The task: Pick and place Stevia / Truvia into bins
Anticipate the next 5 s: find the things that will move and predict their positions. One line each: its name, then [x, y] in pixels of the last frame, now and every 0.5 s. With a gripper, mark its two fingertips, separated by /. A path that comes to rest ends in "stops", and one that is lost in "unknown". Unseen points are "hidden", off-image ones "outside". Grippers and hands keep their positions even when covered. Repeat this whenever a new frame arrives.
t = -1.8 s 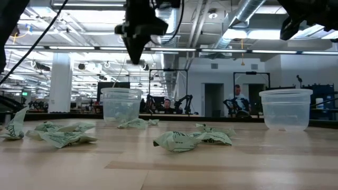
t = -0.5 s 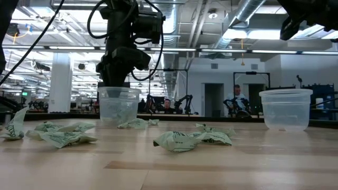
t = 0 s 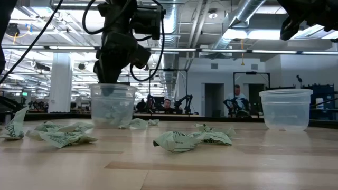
green sweetener packet: [138, 122] [138, 122] [138, 122] [138, 122] [138, 122] [138, 122] [138, 122] [138, 122] [141, 108] [133, 70] [126, 78]
robot's left gripper: [105, 95]/[108, 93] [119, 75]/[122, 73] [134, 92]/[141, 90] [138, 118]/[145, 117] [136, 118]/[143, 118] [134, 118]/[141, 118] [134, 124]/[141, 124] [139, 123]/[140, 123] [144, 106]/[144, 106] [137, 67]/[137, 67] [114, 81]/[114, 81]

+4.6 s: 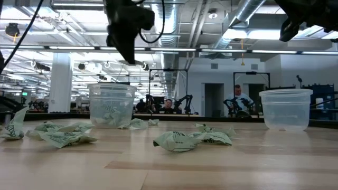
green sweetener packet: [131, 63] [124, 82] [118, 102] [114, 114] stops
green sweetener packet: [152, 122] [152, 122] [152, 122] [152, 122] [152, 122] [152, 122] [152, 122] [153, 122] [151, 123] [158, 102] [131, 64]
robot's left gripper: [132, 64]/[132, 64] [117, 83]/[117, 83] [117, 85]/[117, 85] [127, 82]/[131, 80] [157, 88]/[163, 85] [149, 119]/[157, 117] [146, 120]/[154, 118] [148, 127]/[156, 125] [151, 125]/[153, 124] [161, 101]/[161, 101] [132, 65]/[132, 65]

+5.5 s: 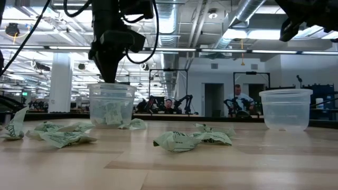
clear plastic tub: [112, 106] [112, 106] [112, 106] [116, 106] [123, 107] [127, 107] stops
green sweetener packet: [114, 115] [114, 115] [114, 115] [118, 115] [124, 115] [128, 115] stops
green sweetener packet: [109, 87] [110, 109] [111, 110] [115, 110] [122, 110] [126, 110] stops
robot's left gripper: [111, 86]/[111, 86] [110, 92]/[112, 91] [119, 92]/[121, 92] [124, 93]/[126, 93] [130, 93]/[133, 93] [135, 93]/[138, 93] [145, 79]/[147, 78] [133, 65]/[136, 64] [114, 102]/[120, 100] [120, 107]/[126, 105] [123, 126]/[130, 127]

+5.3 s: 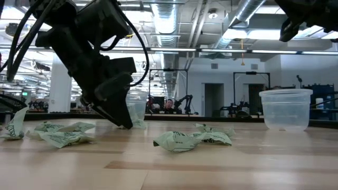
green sweetener packet: [134, 124] [139, 110] [141, 86] [130, 58] [129, 81] [130, 97] [129, 102] [129, 107] stops
robot's left gripper: [124, 127]/[131, 128] [128, 127]/[128, 127] [140, 86]/[140, 86] [126, 57]/[126, 57] [125, 82]/[126, 82] [130, 92]/[132, 91] [123, 80]/[126, 77] [104, 56]/[105, 51] [76, 88]/[76, 85] [74, 119]/[73, 120] [79, 123]/[79, 123]

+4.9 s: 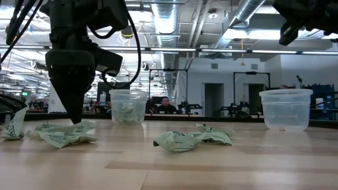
green sweetener packet: [78, 127] [80, 127] [80, 127] [80, 127] [80, 127] [82, 127] [91, 115] [103, 102] [127, 80] [132, 93] [132, 104]
robot's left gripper: [78, 123]/[78, 123] [82, 122]/[82, 122] [81, 119]/[81, 118] [87, 116]/[88, 113] [80, 128]/[80, 124] [90, 124]/[89, 121] [92, 123]/[92, 123] [114, 85]/[114, 85] [133, 64]/[133, 64] [133, 86]/[133, 86] [133, 83]/[135, 81]
robot's right gripper: [273, 5]/[273, 5] [273, 5]/[273, 5] [273, 5]/[273, 5] [273, 5]/[273, 5] [272, 11]/[272, 11] [272, 13]/[272, 13] stops

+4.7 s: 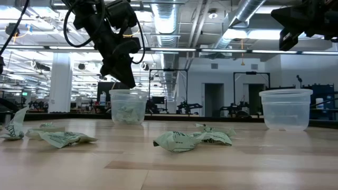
green sweetener packet: [14, 126] [14, 126] [14, 126] [12, 127] [8, 127] [4, 126] [4, 126] [4, 126] [4, 126] [5, 128] [13, 122]
robot's left gripper: [133, 87]/[134, 86] [131, 68]/[133, 63] [81, 66]/[78, 59] [39, 107]/[32, 102] [35, 114]/[25, 109] [21, 113]/[7, 106] [20, 110]/[3, 102] [19, 110]/[1, 103] [21, 111]/[4, 105] outside outside

